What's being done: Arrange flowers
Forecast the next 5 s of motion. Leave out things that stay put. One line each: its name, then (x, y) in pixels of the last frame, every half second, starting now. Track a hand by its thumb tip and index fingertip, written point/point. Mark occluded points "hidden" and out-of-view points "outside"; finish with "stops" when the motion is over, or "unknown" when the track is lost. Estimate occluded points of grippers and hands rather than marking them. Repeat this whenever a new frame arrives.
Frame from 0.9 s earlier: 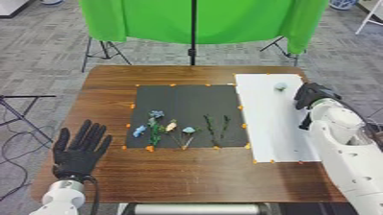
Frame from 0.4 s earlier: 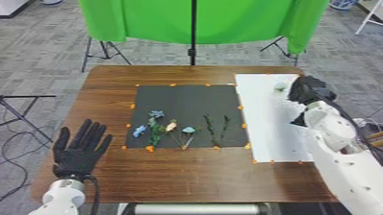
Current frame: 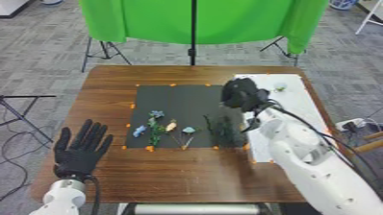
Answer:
pale mint flower head: (280, 87) (280, 87) (280, 87) hidden (280, 87) (280, 91) (260, 90) (241, 112) (234, 123) stops
left hand: (66, 129)/(89, 121) (66, 130)/(90, 121) (67, 130)/(90, 121) (68, 130)/(91, 122) (69, 130)/(92, 122) (70, 129)/(93, 121) (71, 130)/(94, 121) (71, 129)/(94, 121) (67, 126)/(90, 118) (61, 121)/(85, 114) (52, 110)/(75, 102)
right hand: (225, 105)/(222, 100) (214, 118)/(212, 111) (216, 121)/(212, 110) (260, 93)/(257, 77) (287, 91)/(286, 79) (279, 97)/(282, 87) (259, 94)/(265, 86) (244, 116)/(245, 106) (242, 128)/(237, 117) (253, 119)/(250, 104) (293, 91)/(288, 75)

